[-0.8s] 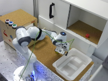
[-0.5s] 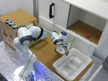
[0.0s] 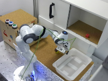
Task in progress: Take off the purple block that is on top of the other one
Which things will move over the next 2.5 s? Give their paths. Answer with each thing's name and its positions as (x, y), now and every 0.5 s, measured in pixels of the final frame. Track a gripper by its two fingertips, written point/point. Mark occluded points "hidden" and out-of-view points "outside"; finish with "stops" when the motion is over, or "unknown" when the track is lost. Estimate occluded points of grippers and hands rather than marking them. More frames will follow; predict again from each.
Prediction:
purple block: (56, 50) (56, 50) (56, 50) (56, 50) (54, 50) (51, 50)
gripper: (63, 50)/(62, 50) (60, 49)/(60, 49) (60, 48)/(60, 48) (60, 48)/(60, 48) (57, 47)/(57, 47) (54, 45)/(54, 45)

